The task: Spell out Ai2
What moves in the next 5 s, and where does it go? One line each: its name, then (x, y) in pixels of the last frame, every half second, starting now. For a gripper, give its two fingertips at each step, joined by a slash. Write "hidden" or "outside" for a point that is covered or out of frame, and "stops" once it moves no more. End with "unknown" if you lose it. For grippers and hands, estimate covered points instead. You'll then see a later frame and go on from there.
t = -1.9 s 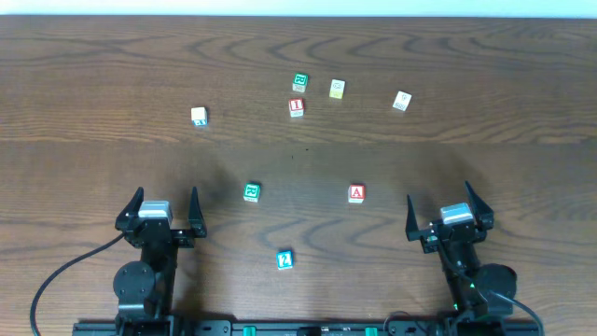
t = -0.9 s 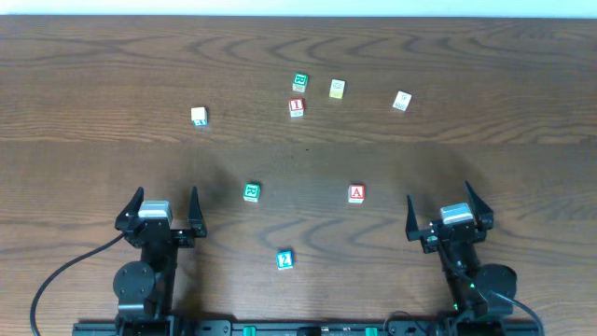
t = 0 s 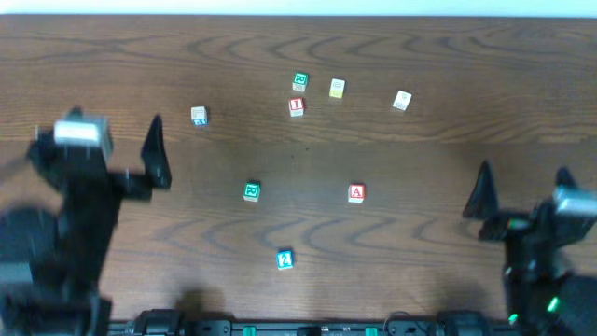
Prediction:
robot's left gripper: (82, 108)/(157, 116) (143, 97)/(198, 103) (182, 129)/(229, 138) (181, 170)/(226, 173) (181, 170)/(226, 172) (181, 170)/(226, 172) (181, 168)/(226, 171) (181, 168)/(226, 171) (144, 145)/(197, 144) (139, 145)/(193, 143) (139, 141)/(193, 138)
robot's right gripper: (484, 161)/(555, 166) (409, 126)/(456, 132) (354, 169)/(404, 166) (344, 189)/(382, 190) (341, 193)/(372, 198) (346, 196)/(359, 197) (336, 178)/(347, 179) (287, 152)/(297, 151) (267, 154)/(278, 154) (260, 167)/(274, 166) (256, 145)/(283, 142)

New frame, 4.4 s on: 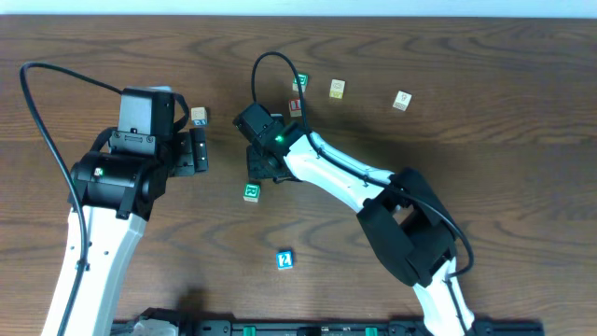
red letter I block: (297, 107) (297, 107) (297, 107) (297, 107) (297, 107) (297, 107) hidden hidden hidden hidden (307, 143)
robot's left gripper: (139, 145)/(193, 143) (139, 142)/(193, 139) (147, 120)/(199, 117) (235, 112)/(276, 116) (265, 93)/(305, 100) (282, 100)/(323, 102) (281, 114)/(312, 113) (289, 109)/(309, 108) (287, 112)/(298, 112) (287, 130)/(297, 131) (304, 147)/(314, 149)
robot's right gripper: (261, 167)/(272, 167) (253, 157)/(277, 155) (292, 108)/(324, 105) (373, 98)/(413, 104) (410, 101)/(459, 112) (408, 110)/(458, 120) (409, 113)/(458, 123) stops

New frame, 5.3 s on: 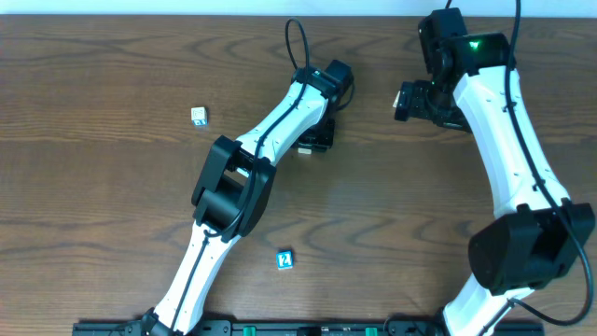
robot's left gripper: (297, 146)/(313, 149) (297, 147)/(312, 150) (276, 118)/(295, 123) (236, 163)/(283, 170) (252, 169)/(279, 167) (246, 166)/(272, 164) (257, 164)/(277, 164) (255, 159)/(269, 160) (245, 137)/(263, 139) (246, 153)/(272, 159) (260, 158)/(271, 160)

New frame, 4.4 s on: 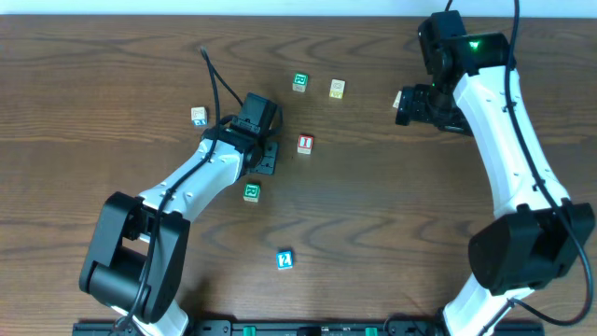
red letter A block: hidden hidden hidden hidden (270, 143) (270, 143) (270, 143) (271, 143) (278, 143) (290, 146) (291, 146)
robot's left gripper: (245, 153)/(269, 159) (259, 161)/(271, 164) (265, 144)/(275, 146) (262, 144)/(276, 148) (263, 136)/(278, 139) (239, 130)/(251, 132) (232, 140)/(242, 141) (246, 141)/(256, 141) (263, 142)/(273, 143) (271, 142)/(281, 143) (273, 143)/(283, 144)

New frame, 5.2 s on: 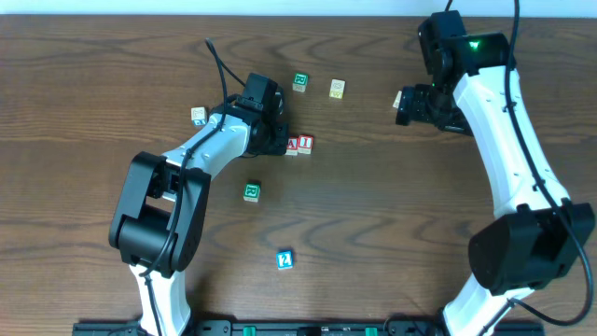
blue number 2 block: (285, 259) (285, 259) (285, 259) (285, 259) (285, 259) hidden hidden hidden hidden hidden (324, 212)
robot's left gripper: (273, 143)/(283, 144) (274, 143)/(283, 144) (230, 138)/(246, 139) (174, 158)/(225, 163) (173, 161)/(224, 165) (174, 160)/(224, 165) (173, 159)/(224, 164) stops
robot's right gripper: (411, 121)/(461, 130) (411, 121)/(461, 130) (396, 129)/(448, 134) (366, 220)/(415, 219) (296, 260)/(337, 253) (278, 290)/(317, 283) (265, 279)/(303, 268) (266, 271)/(293, 261) (275, 266)/(287, 261) (278, 259)/(290, 255) (320, 206)/(333, 205)

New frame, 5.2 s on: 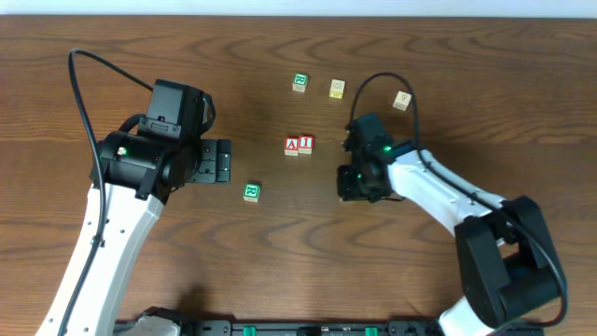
robot's right gripper: (341, 192)/(353, 191) (351, 171)/(371, 169) (345, 190)/(373, 182) (339, 188)/(369, 183) (340, 188)/(370, 185) (336, 182)/(366, 179) (346, 187)/(359, 186) (351, 177)/(362, 177) (337, 150)/(347, 150) (326, 142)/(336, 141) (322, 145)/(339, 145)

